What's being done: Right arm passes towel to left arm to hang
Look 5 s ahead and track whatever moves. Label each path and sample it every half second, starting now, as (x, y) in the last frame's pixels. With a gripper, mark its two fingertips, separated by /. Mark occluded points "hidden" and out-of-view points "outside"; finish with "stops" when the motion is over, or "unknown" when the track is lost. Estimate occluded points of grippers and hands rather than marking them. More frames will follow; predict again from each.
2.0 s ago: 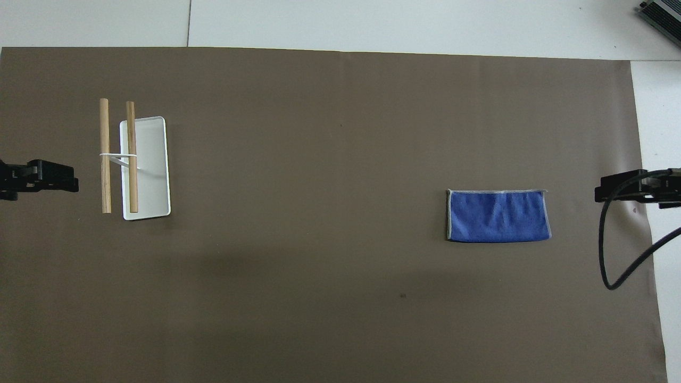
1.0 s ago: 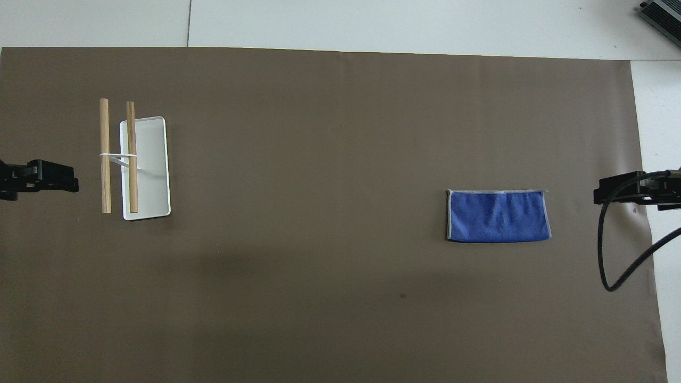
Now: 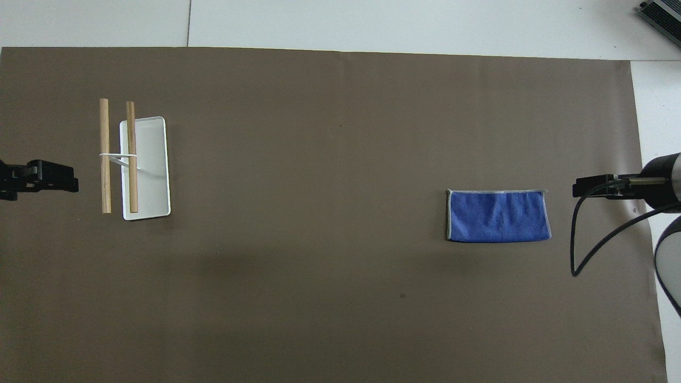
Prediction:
blue towel: (498, 216) (498, 216) (498, 216) (499, 215) (498, 208) (488, 191) (447, 161) (409, 140) (364, 130) (315, 135) (297, 139)
robot's left gripper: (72, 186)/(15, 194) (72, 186)/(15, 194) (72, 186)/(15, 194) (72, 186)/(15, 194) (72, 186)/(15, 194) (72, 186)/(15, 194) (72, 186)/(15, 194) (72, 186)/(15, 194) (72, 186)/(15, 194) (89, 192)/(32, 201) (186, 157)/(156, 195)
robot's right gripper: (631, 191)/(578, 190) (566, 189)/(525, 191) (529, 198)/(492, 201) (521, 208)/(492, 210) (505, 207)/(503, 207) (504, 190)/(502, 190) (469, 157)/(467, 156) (409, 124)/(408, 121) (360, 123)/(360, 121) (331, 128)/(331, 126) (316, 133)/(317, 131)

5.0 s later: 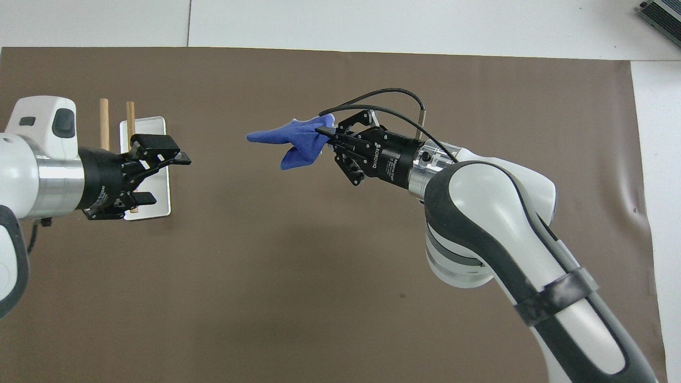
blue towel: (296, 139) (289, 139) (284, 139) (283, 139) (283, 138) (284, 137) (271, 138) (242, 138) (217, 128) (176, 129) (160, 131)
robot's left gripper: (191, 154)/(164, 194) (234, 112)/(240, 165) (246, 100)/(258, 150) (250, 95)/(254, 131) (255, 103)/(252, 127) (261, 127)/(260, 128) (250, 114)/(249, 115) (241, 104)/(241, 105) (178, 92)/(177, 93) (143, 99)/(143, 99) (146, 101)/(145, 101)
robot's right gripper: (316, 133)/(317, 131) (312, 134)/(312, 131) (306, 134)/(307, 131) (306, 134)/(307, 131) (306, 134)/(307, 131) (306, 134)/(307, 131) (314, 135)/(316, 119) (374, 147)/(353, 117) (467, 147)/(428, 141) (559, 160)/(508, 152) (646, 173)/(587, 157)

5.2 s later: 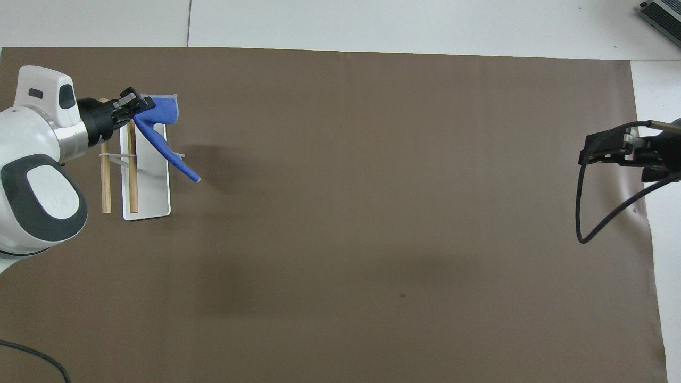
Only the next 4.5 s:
blue towel: (161, 131) (137, 130) (110, 141) (103, 149) (113, 154) (121, 156) (130, 156) stops
robot's left gripper: (133, 98)/(132, 99) (94, 99)/(93, 100) (57, 109)/(57, 110) (52, 133)/(51, 134) (68, 155)/(68, 155) (82, 158)/(75, 165) (89, 155)/(64, 172) (69, 160)/(27, 171) (69, 157)/(19, 169) (65, 167)/(10, 175)
robot's right gripper: (670, 177)/(611, 158) (668, 185)/(608, 167) (670, 189)/(609, 174) (667, 193)/(607, 180) (664, 197)/(604, 184) (665, 198)/(605, 187) (667, 198)/(607, 188) stops

